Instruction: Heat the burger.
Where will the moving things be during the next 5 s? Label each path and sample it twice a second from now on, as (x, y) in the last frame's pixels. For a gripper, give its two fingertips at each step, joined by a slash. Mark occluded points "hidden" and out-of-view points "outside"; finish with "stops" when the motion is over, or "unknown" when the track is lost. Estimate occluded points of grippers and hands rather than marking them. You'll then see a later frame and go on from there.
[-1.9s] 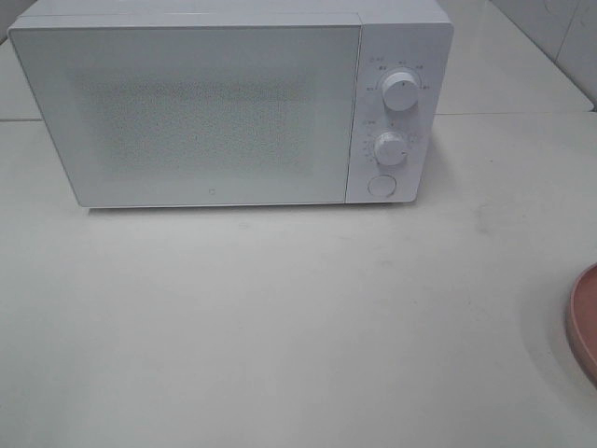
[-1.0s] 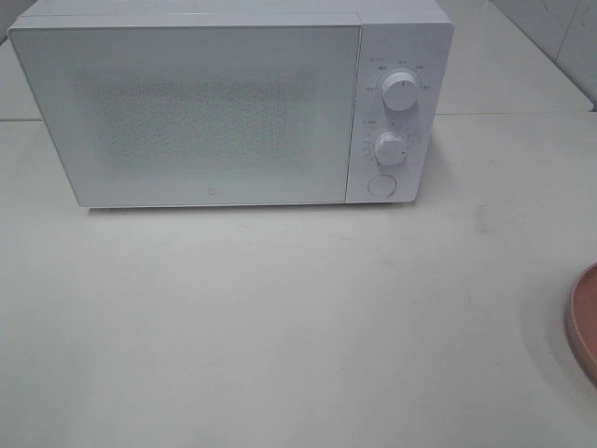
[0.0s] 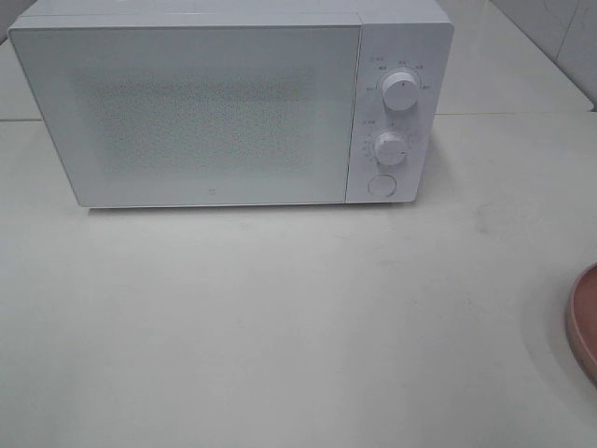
black robot gripper: outside outside (529, 157)/(531, 140) (467, 174)/(468, 158) (410, 192)/(413, 177) (401, 184)/(407, 173) (400, 185)/(407, 177) (412, 198)/(420, 194) (443, 198)/(449, 204) (446, 216)/(447, 225) (437, 222)/(437, 231)

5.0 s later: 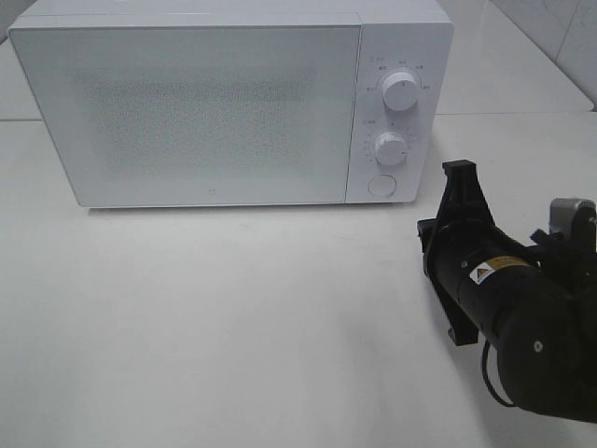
white microwave door: (199, 118) (199, 118) (199, 118) (199, 118) (199, 118) (199, 118) (192, 127) (160, 174) (135, 198) (131, 202) (131, 202)
black robot gripper: (437, 222)/(437, 231) (406, 203)/(407, 211) (385, 191)/(386, 199) (381, 184)/(382, 191) (381, 187)/(382, 194) (379, 184)/(380, 191) (378, 182)/(379, 189) (377, 182)/(378, 189) (379, 177)/(380, 185) (381, 177)/(382, 185) (376, 192)/(374, 202)

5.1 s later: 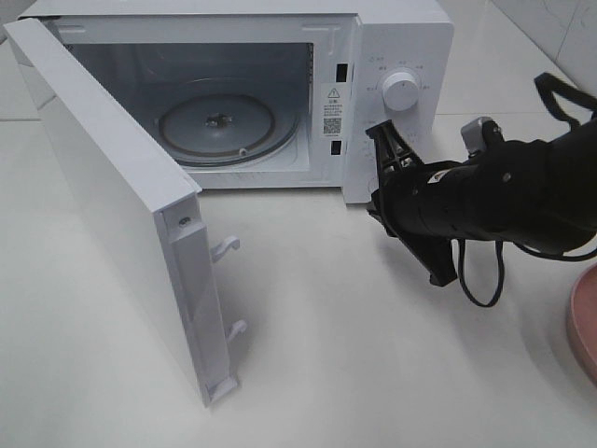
black robot gripper: (374, 196)/(372, 206) (354, 233)/(354, 230) (380, 263)/(400, 242) (463, 296)/(514, 272) (532, 312)/(586, 291) (552, 323)/(595, 305) (538, 344)/(595, 325) (536, 351)/(595, 332) (537, 357)/(595, 338) (546, 357)/(594, 341) (567, 356)/(581, 347)

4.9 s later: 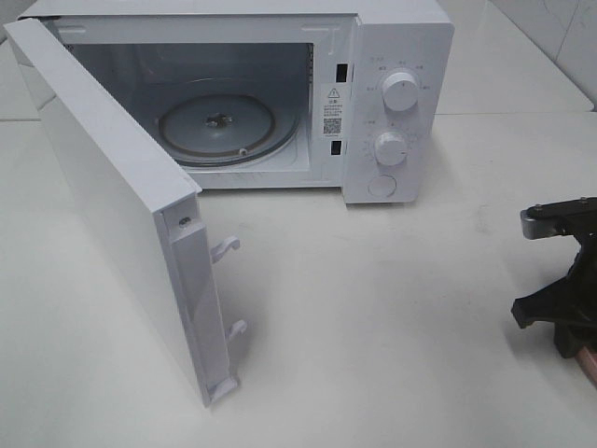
pink plate: (595, 331) hidden hidden hidden (595, 273) (595, 265) (594, 261) (571, 264) (534, 263) (474, 252) (427, 229)
burger: hidden hidden hidden hidden hidden (595, 207) (590, 205) (560, 208) (518, 208) (451, 194) (406, 173)
black robot gripper: (565, 357)/(580, 348) (573, 352)/(586, 343) (581, 348)/(591, 339) (590, 343)/(595, 334) (595, 325)/(595, 315) (595, 316)/(595, 305) (595, 312)/(595, 299) (595, 307)/(595, 293) (592, 299)/(592, 285) (565, 280)/(567, 265) (523, 256)/(525, 242)

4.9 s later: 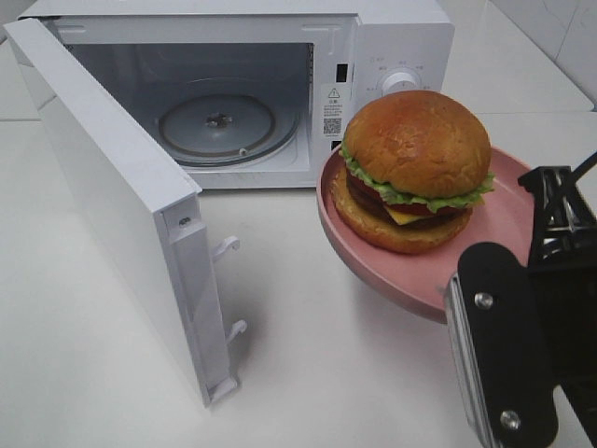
pink plate: (433, 229) (404, 228) (376, 227) (347, 227) (314, 208) (281, 189) (257, 175) (237, 157) (221, 138) (219, 127) (227, 122)
burger: (411, 172) (383, 180) (355, 189) (327, 198) (293, 181) (259, 165) (232, 152) (211, 133) (197, 112) (198, 99) (203, 97)
black robot gripper: (530, 257)/(532, 243) (495, 254)/(497, 240) (460, 251)/(462, 238) (425, 248)/(427, 235) (387, 228)/(389, 215) (349, 208)/(351, 195) (320, 190)/(322, 179) (295, 170)/(296, 159) (271, 150)/(273, 140) (258, 140)/(259, 130) (253, 135)/(255, 126)

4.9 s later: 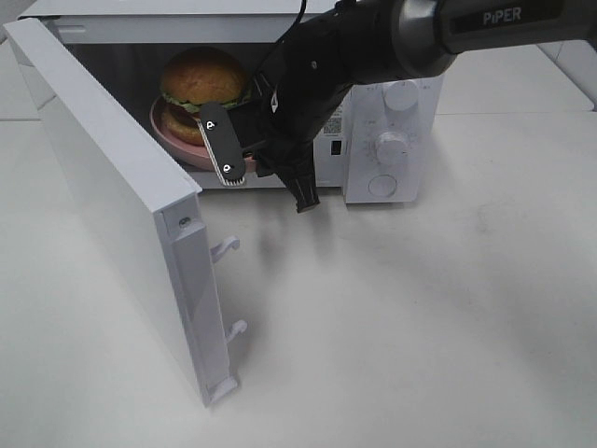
black robot gripper: (255, 135)/(257, 126) (250, 135)/(252, 126) (245, 138)/(247, 125) (246, 155)/(250, 116) (257, 167)/(258, 118) (270, 180)/(269, 122) (299, 200)/(303, 139) (328, 220)/(337, 156) (365, 246)/(386, 188) (424, 283)/(471, 244) (507, 316)/(563, 267)

